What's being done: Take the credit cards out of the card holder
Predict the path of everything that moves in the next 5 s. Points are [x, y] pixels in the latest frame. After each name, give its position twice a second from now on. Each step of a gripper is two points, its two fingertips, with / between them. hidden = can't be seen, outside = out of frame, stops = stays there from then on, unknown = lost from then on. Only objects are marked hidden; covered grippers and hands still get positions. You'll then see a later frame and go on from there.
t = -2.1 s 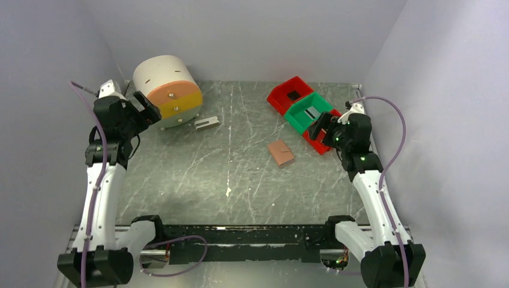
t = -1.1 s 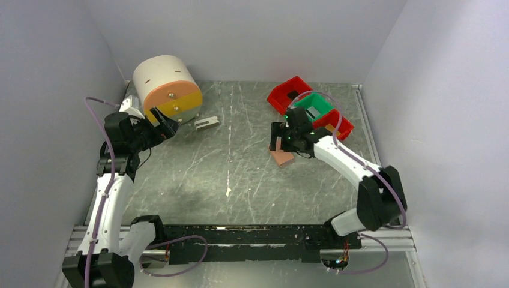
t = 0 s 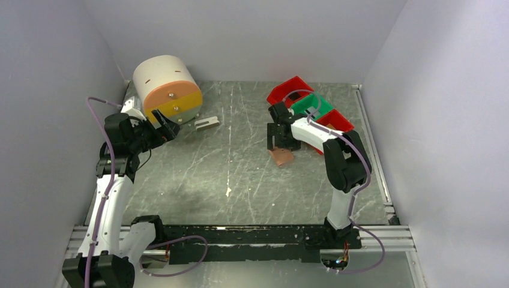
brown leather card holder: [281, 153] [259, 172] [250, 182] [240, 192] [236, 196] stops
red and green three-bin tray: [310, 115] [310, 115] [310, 115] [310, 115] [310, 115] [310, 115] [310, 114] [310, 114] [306, 115] [291, 125] [277, 136]
robot's left gripper: [163, 134]/[181, 126] [166, 135]/[183, 128] [173, 140]/[189, 134] [183, 153]/[196, 147] stops
robot's right gripper: [273, 150]/[291, 150] [252, 170]/[267, 168] [237, 182]/[254, 180] [238, 191]/[252, 189] [231, 178]/[250, 175] [276, 114]/[294, 120] [283, 106]/[299, 113] [285, 104]/[300, 111] [283, 111]/[298, 117] [265, 135]/[281, 137] [247, 154]/[265, 153]

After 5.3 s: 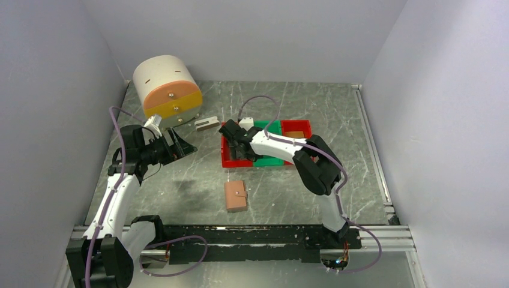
robot's left gripper: [183, 155]/[196, 149] [183, 154]/[196, 148] [183, 154]/[196, 148] [184, 155]/[197, 149] [178, 151]/[193, 144] [187, 160]/[198, 154] [202, 170]/[213, 165] [211, 179]/[222, 175] [217, 186]/[225, 184] [220, 192]/[227, 190] [223, 196]/[226, 195]
robot's right gripper: [238, 157]/[256, 156] [230, 150]/[247, 149] [240, 154]/[256, 152] [235, 146]/[255, 144] [238, 190]/[257, 186] [233, 192]/[248, 189] [236, 193]/[247, 191] [242, 189]/[243, 189] [239, 188]/[248, 188] [235, 191]/[248, 192] [232, 190]/[245, 190]

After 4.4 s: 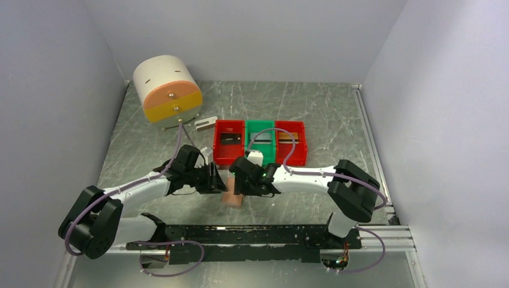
robot's left gripper: [220, 192]/[227, 190] [223, 196]/[226, 195] [224, 197]/[227, 196] [226, 196]/[228, 195] [224, 196]/[228, 195] [219, 188]/[228, 186] [200, 175]/[218, 168] [195, 175]/[213, 168] [209, 176]/[226, 174] [216, 179]/[230, 179] [218, 174]/[234, 174]
robot's right gripper: [235, 191]/[248, 192] [232, 190]/[245, 191] [237, 190]/[244, 190] [243, 189]/[247, 189] [245, 188]/[256, 190] [245, 183]/[267, 188] [239, 188]/[254, 191] [251, 188]/[257, 189] [253, 188]/[257, 189] [253, 192]/[254, 192] [248, 183]/[248, 183]

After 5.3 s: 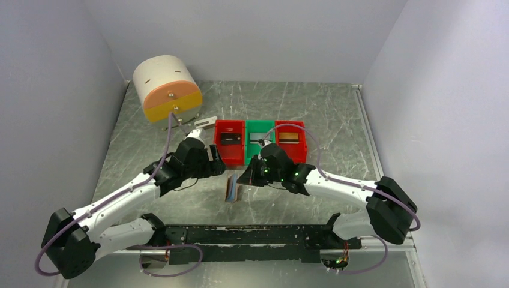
robot's left gripper: [209, 169]/[226, 167] [200, 170]/[218, 166] [215, 170]/[229, 169] [223, 175]/[235, 175] [223, 178]/[237, 177] [227, 183]/[240, 181] [242, 184]/[251, 184] [246, 189]/[255, 189] [246, 193]/[252, 193] [245, 195]/[249, 195] [243, 190]/[250, 190]
robot's right gripper: [239, 181]/[239, 181] [230, 177]/[231, 177] [263, 188]/[263, 189] [267, 188]/[267, 188] [267, 188]/[267, 188] [267, 188]/[267, 188] [265, 186]/[268, 187] [267, 180]/[271, 182] [259, 175]/[265, 177] [253, 177]/[255, 178] [253, 186]/[254, 187]

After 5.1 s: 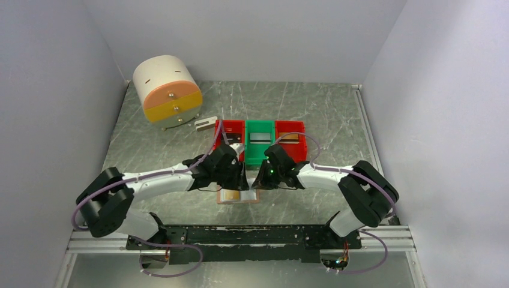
robot's left gripper: [241, 187]/[249, 188] [227, 186]/[235, 186] [226, 189]/[233, 189] [225, 190]/[232, 189] [226, 190]/[229, 190] [223, 188]/[231, 188] [224, 188]/[233, 187] [214, 190]/[225, 189] [217, 188]/[227, 187] [222, 188]/[227, 188] [225, 189]/[227, 189]
robot's right gripper: [253, 186]/[254, 186] [246, 188]/[248, 189] [238, 190]/[242, 191] [236, 190]/[239, 191] [236, 190]/[237, 191] [240, 190]/[240, 190] [236, 189]/[239, 190] stops

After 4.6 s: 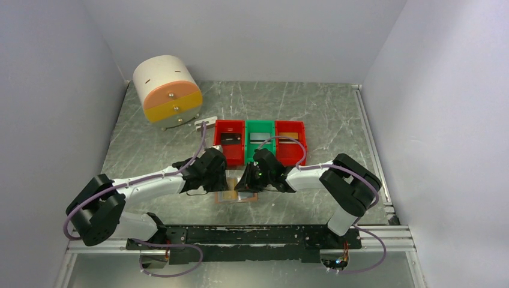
gold credit card: [230, 189] [232, 189] [234, 188] [236, 188] [237, 188] [237, 188] [238, 187] [241, 184] [247, 177] [270, 154] [285, 140]
robot's left gripper: [221, 188]/[228, 188] [224, 189]/[227, 189] [223, 188]/[226, 188] [223, 188]/[226, 188] [223, 188]/[225, 188] [223, 188]/[225, 188] [223, 188]/[225, 187] [220, 187]/[226, 186] [213, 180]/[227, 179] [206, 170]/[223, 167] [203, 171]/[222, 168]
robot's right gripper: [235, 188]/[238, 190] [236, 189]/[237, 189] [240, 188]/[240, 188] [239, 188]/[243, 189] [237, 187]/[242, 189] [237, 189]/[239, 190] [241, 187]/[241, 187] [243, 186]/[243, 187] [248, 179]/[248, 179] [271, 153]/[271, 153] [297, 134]/[297, 134]

